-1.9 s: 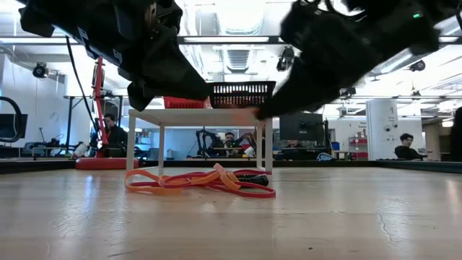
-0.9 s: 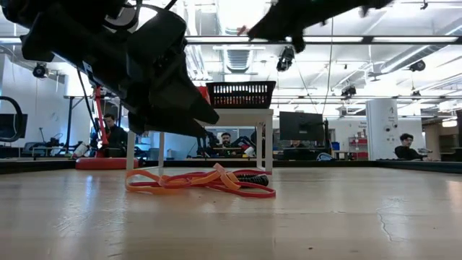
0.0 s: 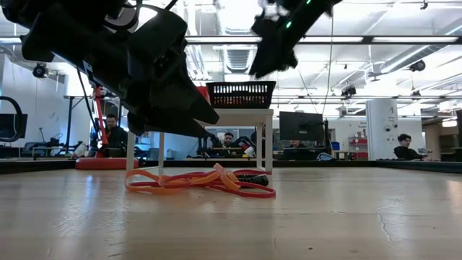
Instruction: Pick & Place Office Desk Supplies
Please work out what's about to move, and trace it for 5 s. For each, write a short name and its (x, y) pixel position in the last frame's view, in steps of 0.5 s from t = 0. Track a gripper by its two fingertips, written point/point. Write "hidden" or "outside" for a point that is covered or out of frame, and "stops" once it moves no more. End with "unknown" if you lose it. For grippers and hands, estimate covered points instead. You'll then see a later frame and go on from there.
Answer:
black spiral hair tie: (251, 181) (251, 181) (251, 181) (250, 180) (250, 179) (250, 179) (250, 180) (256, 180) (382, 103) (225, 17) hidden
robot's left gripper: (205, 135)/(216, 122) (205, 135)/(216, 122) (205, 136)/(214, 124) (191, 148)/(201, 138) (185, 153)/(195, 145) (186, 153)/(196, 145) (186, 153)/(196, 144) (186, 152)/(196, 144) (187, 152)/(197, 143) (189, 149)/(200, 140) (190, 148)/(201, 139)
robot's right gripper: (250, 74)/(255, 78) (298, 49)/(298, 56) (355, 140)/(347, 144) (282, 160)/(270, 157) (267, 188)/(256, 183) (261, 172)/(252, 169) (260, 178)/(249, 173) (266, 190)/(260, 188) (422, 97)/(417, 100) outside (235, 68)/(235, 68)

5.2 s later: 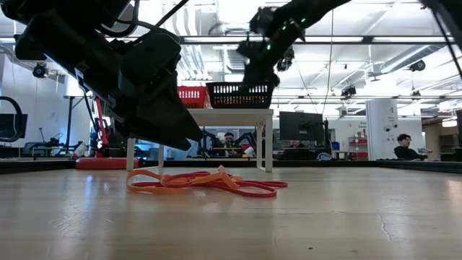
red rubber band: (186, 179) (186, 179) (186, 179) (186, 179) (186, 179) (183, 179) (182, 159) (189, 58) hidden (221, 32) (229, 63)
robot's left gripper: (190, 148)/(201, 139) (190, 147)/(201, 138) (190, 147)/(201, 138) (192, 144)/(204, 134) (190, 152)/(195, 146) (150, 185)/(150, 186) (151, 175)/(151, 175) (190, 59)/(190, 59) outside (223, 28)/(223, 28) (228, 49)/(228, 49)
robot's right gripper: (239, 89)/(239, 90) (251, 101)/(253, 102) (254, 66)/(259, 69) (306, 27)/(300, 38) (331, 89)/(324, 96) (292, 110)/(289, 113) (291, 113)/(288, 116) (289, 114)/(287, 116) (281, 113)/(280, 115) stops

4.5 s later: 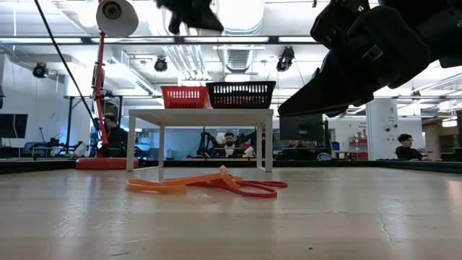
red rubber band: (221, 32) (229, 63) (234, 82) hidden hidden hidden hidden hidden hidden hidden hidden
orange rubber band: (196, 178) (196, 178) (196, 178) (196, 178) (196, 179) (195, 181) (194, 182) (209, 155) (235, 109) (260, 63) (268, 60)
robot's left gripper: (223, 28)/(223, 28) (228, 49)/(228, 49) (233, 78)/(237, 76) (215, 51)/(224, 41) outside (135, 24)/(129, 1) (125, 66)/(121, 46) (126, 64)/(122, 42) stops
robot's right gripper: (281, 112)/(280, 114) (280, 112)/(279, 113) (280, 111)/(279, 113) (279, 110)/(278, 112) (263, 73)/(259, 86) (231, 75)/(226, 90) (208, 177)/(203, 176) (209, 189)/(209, 189) (251, 139)/(251, 139) (267, 69)/(267, 69) (262, 11)/(262, 11)

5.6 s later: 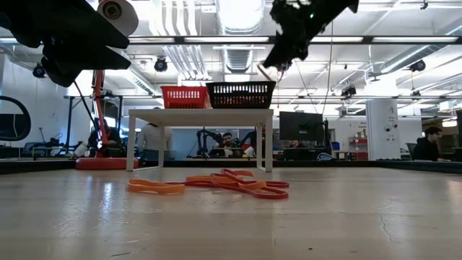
orange rubber band: (271, 70) (258, 77) hidden hidden hidden hidden hidden hidden hidden hidden hidden
orange rubber band: (156, 187) (156, 187) (156, 187) (156, 187) (156, 187) (156, 187) (159, 184) (191, 140) (223, 96) hidden hidden
robot's left gripper: (129, 64)/(127, 43) (129, 64)/(127, 44) (129, 64)/(127, 44) (135, 67)/(134, 48) (145, 101)/(136, 89) (140, 172)/(130, 175) (136, 184)/(135, 184) (193, 53)/(193, 53) (229, 48)/(229, 47) (230, 86)/(231, 85) (223, 94)/(231, 89)
robot's right gripper: (264, 66)/(264, 66) (254, 73)/(254, 73) (247, 87)/(248, 88) (251, 49)/(254, 55) (307, 40)/(300, 49) (315, 25)/(303, 40) (288, 32)/(279, 44) (289, 42)/(281, 52) (288, 40)/(281, 50) (287, 38)/(280, 47) (285, 35)/(279, 43)

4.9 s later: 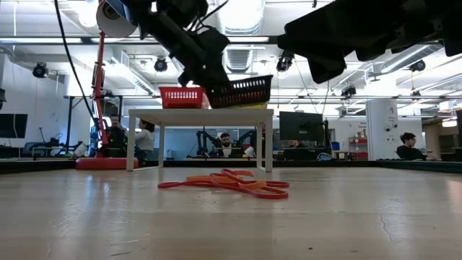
robot's left gripper: (225, 92)/(231, 89) (219, 95)/(231, 86) (213, 59)/(222, 50) (183, 13)/(183, 1) (135, 19)/(130, 2) (136, 24)/(131, 9) (136, 24)/(131, 9) (132, 26)/(126, 9) (132, 26)/(126, 8) (130, 28)/(123, 9) outside
robot's right gripper: (285, 35)/(279, 43) (285, 34)/(279, 43) (284, 35)/(279, 42) (233, 75)/(233, 75) (227, 80)/(227, 80) (234, 88)/(234, 88) (229, 80)/(229, 80) (286, 71)/(286, 71) (277, 108)/(277, 108) (270, 102)/(270, 102) (283, 57)/(283, 57)

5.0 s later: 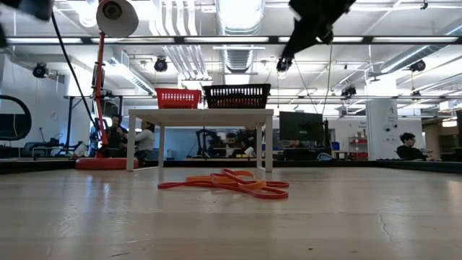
Crayola crayon box: hidden hidden hidden hidden hidden hidden hidden hidden hidden (100, 116) (108, 121)
robot's left gripper: outside outside outside outside outside outside outside (27, 83)/(27, 82) (87, 74)/(87, 73) (98, 60)/(97, 57) (90, 57)/(83, 36)
robot's right gripper: (283, 57)/(283, 57) (291, 48)/(291, 48) (290, 48)/(290, 48) (290, 49)/(290, 49) (291, 56)/(291, 56) (287, 67)/(287, 67) (285, 64)/(285, 64) (242, 42)/(237, 49) (161, 71)/(154, 78) (135, 87)/(133, 90) (137, 97)/(137, 98)

